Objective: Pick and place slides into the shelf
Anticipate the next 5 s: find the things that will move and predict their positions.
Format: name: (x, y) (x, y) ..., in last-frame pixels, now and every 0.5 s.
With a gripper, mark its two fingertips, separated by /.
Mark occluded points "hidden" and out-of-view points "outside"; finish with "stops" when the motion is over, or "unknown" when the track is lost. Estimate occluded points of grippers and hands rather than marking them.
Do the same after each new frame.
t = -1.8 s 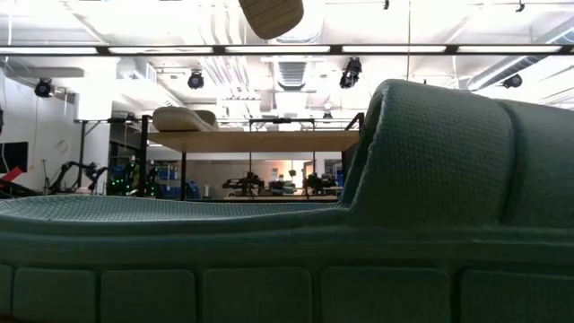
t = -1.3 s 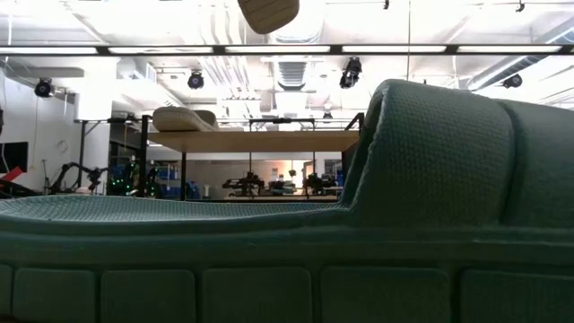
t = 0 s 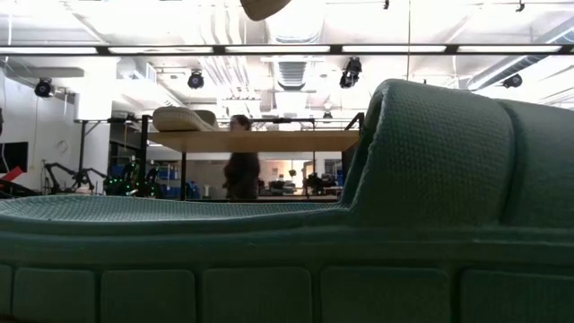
beige slide sandal: (264, 4) (278, 13) (281, 19) (278, 23) (272, 31) (258, 46) (249, 57) (249, 65) (247, 75) (245, 84) (252, 95)
robot's right gripper: outside outside outside outside (253, 7)/(253, 3) (244, 28)/(244, 23) (232, 22)/(232, 18) (237, 38)/(238, 34) (235, 46)/(235, 42) (238, 70)/(238, 66) (244, 84)/(244, 80)

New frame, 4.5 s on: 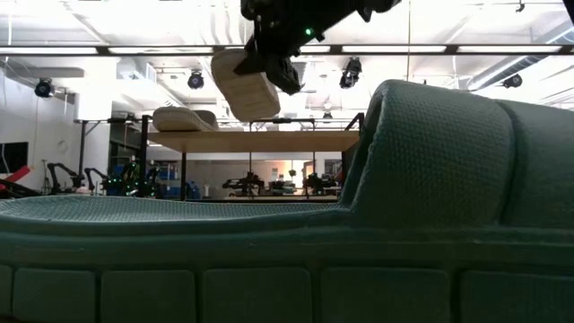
beige slide sandal: (245, 84) (252, 95) (244, 103) (232, 108) (231, 113) (236, 115) (234, 117) (232, 118) stops
robot's right gripper: (238, 70)/(238, 66) (244, 84)/(244, 80) (235, 93)/(234, 89) (222, 100)/(222, 96) (223, 110)/(223, 106) (228, 115)/(228, 111) (224, 118)/(224, 113) (222, 120)/(222, 115) (217, 123)/(218, 114) (218, 126)/(220, 112) (222, 125)/(224, 110)

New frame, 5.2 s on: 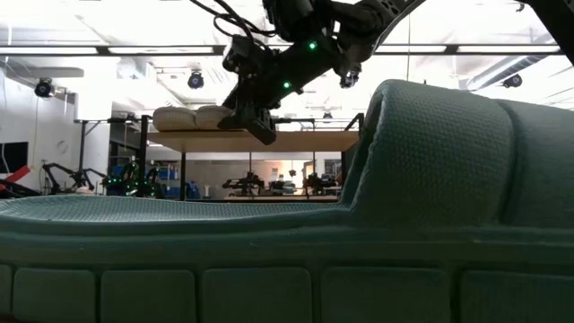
robot's right gripper: (220, 123)/(222, 108) (231, 88)/(236, 74) (240, 30)/(248, 19) outside outside outside outside outside outside outside outside

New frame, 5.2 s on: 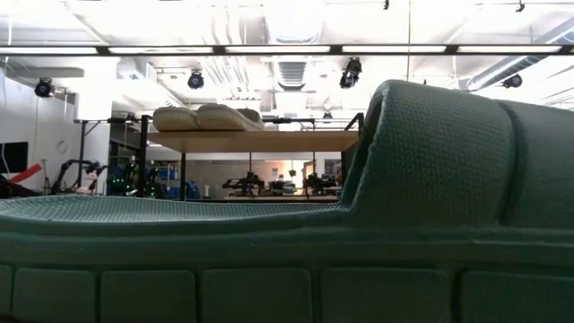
robot's right gripper: outside outside outside outside outside/(445, 3) outside/(467, 40) (470, 29)/(517, 90) (486, 7)/(534, 78) (524, 28)/(572, 103) (541, 105)/outside (480, 114)/(527, 182)

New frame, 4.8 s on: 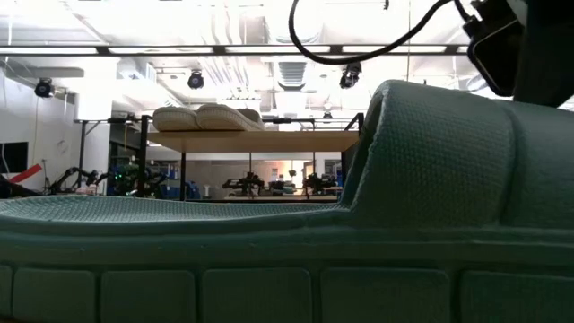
green slide sandal: (327, 229) (327, 229) (326, 229) (318, 227) (307, 225) (283, 208) (305, 166) (319, 124) (307, 83) (304, 44) (289, 28)
robot's right gripper: (524, 120)/outside (520, 124)/(572, 196) (502, 121)/(548, 192) (437, 120)/(474, 177) (447, 149)/(448, 151) (376, 136)/(376, 137) (358, 98)/(358, 98) (343, 69)/(343, 70) (330, 34)/(330, 34) outside outside

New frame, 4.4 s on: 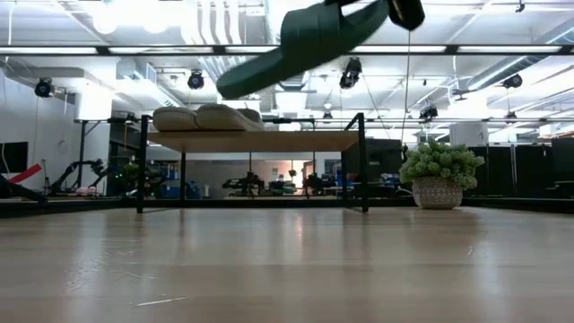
green slide sandal: (307, 47) (292, 31) (278, 16) (258, 3) (231, 1) (229, 1) hidden hidden hidden hidden hidden
robot's right gripper: (328, 6)/(328, 6) outside outside outside outside outside outside stops

